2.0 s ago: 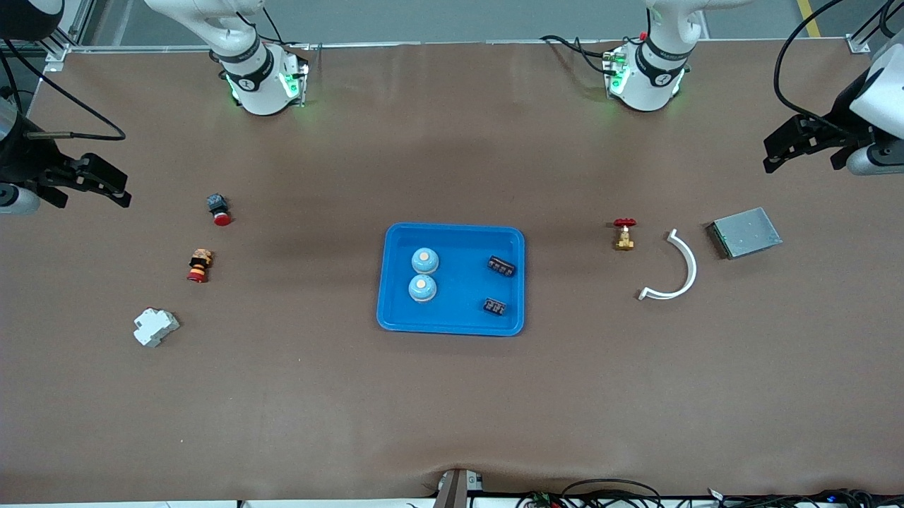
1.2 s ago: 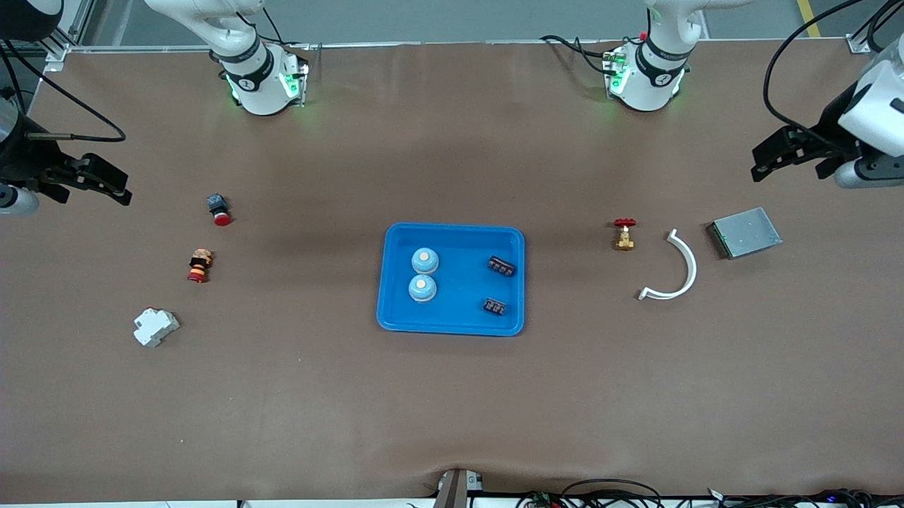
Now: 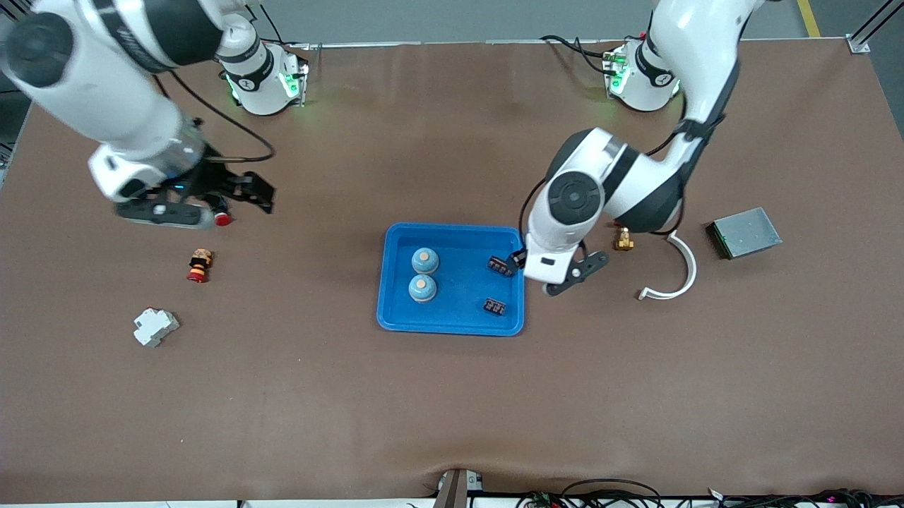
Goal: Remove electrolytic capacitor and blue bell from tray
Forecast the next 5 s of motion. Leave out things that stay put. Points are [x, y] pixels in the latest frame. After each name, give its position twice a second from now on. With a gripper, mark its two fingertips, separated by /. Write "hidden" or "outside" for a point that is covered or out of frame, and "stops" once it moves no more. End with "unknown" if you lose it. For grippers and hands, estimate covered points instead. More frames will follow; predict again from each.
black electrolytic capacitor: [501, 265] [501, 265] hidden hidden hidden hidden hidden hidden hidden hidden [655, 268]
robot's left gripper: [525, 261]/[560, 238] [508, 277]/[533, 251] [496, 273]/[512, 249] [502, 269]/[513, 251] [501, 267]/[508, 257] [541, 277]/[550, 267] [644, 280]/[654, 270] [663, 268]/[673, 260] [656, 267]/[670, 255] [643, 286]/[671, 260] [567, 298]/[592, 274]
robot's right gripper: [220, 204]/[267, 209] [307, 215]/[350, 223] [363, 231]/[402, 242] [393, 238]/[429, 250] [398, 247]/[433, 259] [403, 254]/[436, 266] [407, 257]/[441, 269] [411, 258]/[444, 270] [418, 262]/[441, 270] [404, 261]/[429, 269] [328, 272]/[357, 275]

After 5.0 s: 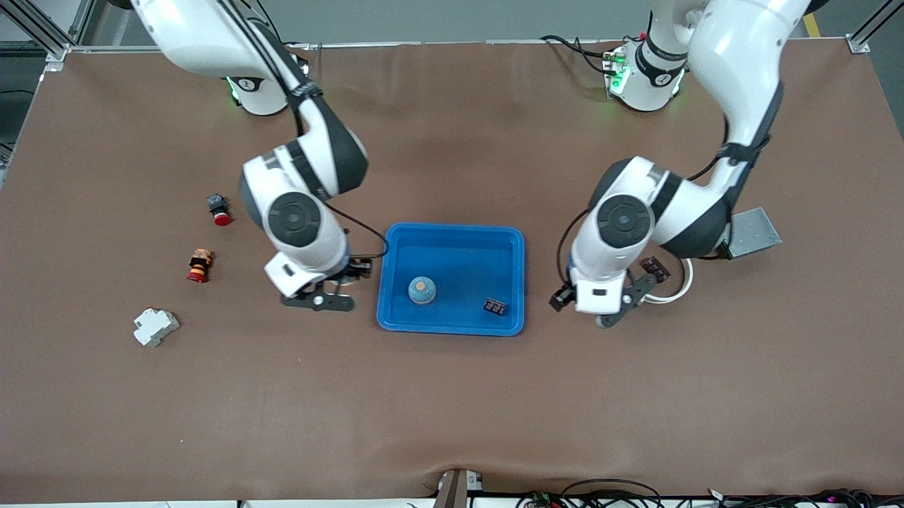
blue bell: hidden [281, 265] [250, 264] [247, 264] [251, 267] stops
small black electrolytic capacitor: [494, 306] [494, 306] [494, 306] [494, 306] hidden hidden hidden hidden hidden hidden [699, 323]
robot's left gripper: [564, 298]/[589, 274] [507, 312]/[526, 283] [497, 312]/[511, 287] [499, 309]/[509, 291] [502, 308]/[509, 297] [562, 307]/[572, 296] [673, 300]/[685, 292] [703, 303]/[716, 297] [706, 313]/[718, 308] [695, 321]/[726, 308] [699, 331]/[741, 315]
robot's right gripper: [325, 272]/[354, 274] [268, 264]/[296, 262] [235, 265]/[261, 259] [228, 267]/[254, 260] [236, 268]/[261, 262] [245, 274]/[268, 268] [240, 278]/[275, 270] [294, 272]/[333, 273] [355, 274]/[392, 280] [393, 282]/[429, 290] [398, 280]/[434, 289]

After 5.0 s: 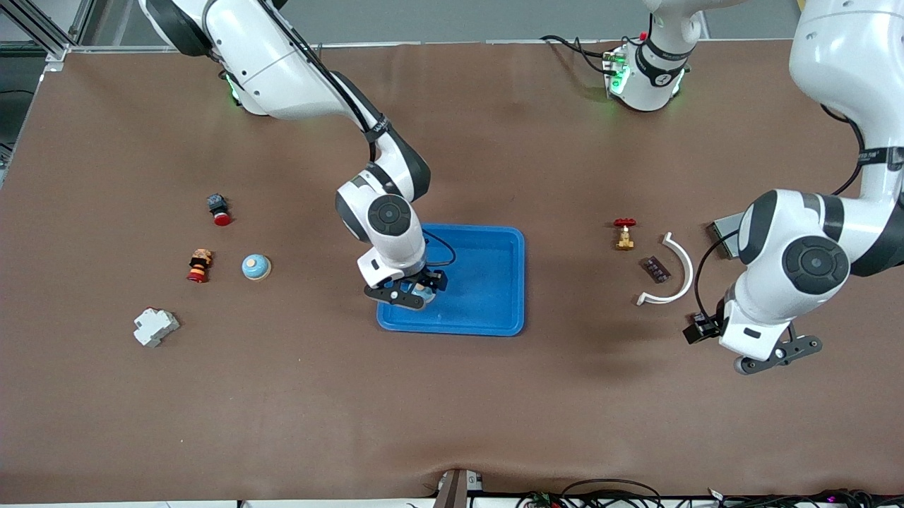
blue bell: [422, 288] [422, 288] [422, 289] [418, 294] hidden [302, 318] [262, 311] [246, 309] stops
robot's left gripper: [699, 331]/[742, 315] [720, 320]/[768, 302] [741, 287]/[795, 266] [762, 252]/[821, 239] [773, 201]/[833, 190] [778, 181]/[839, 169] [774, 180]/[834, 168] [769, 183]/[828, 172] [761, 182]/[820, 173] [746, 179]/[805, 171] [779, 177]/[841, 169]
robot's right gripper: [399, 281]/[434, 289] [402, 286]/[437, 294] [408, 288]/[435, 295] [406, 289]/[431, 297] [364, 303]/[392, 307] [291, 317]/[319, 315] [240, 312]/[267, 306] [231, 312]/[256, 305] [233, 312]/[258, 305] [232, 313]/[260, 305] [224, 311]/[260, 301]

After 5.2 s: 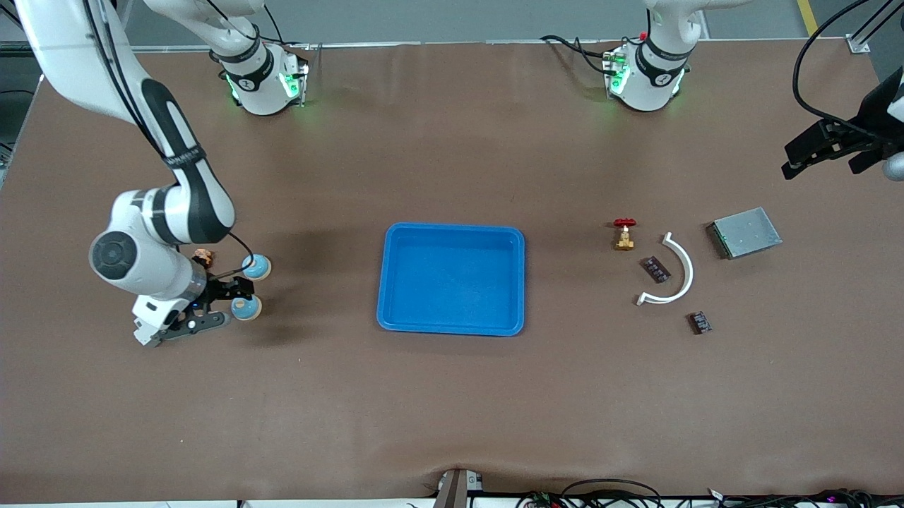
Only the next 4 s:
robot's right gripper: [209, 307]/[247, 296] [170, 294]/[212, 287] [123, 260]/[170, 257] [92, 225]/[144, 225] [78, 214]/[132, 215] [76, 214]/[130, 216] [67, 217]/[121, 219] [69, 213]/[123, 215] [78, 212]/[130, 214]

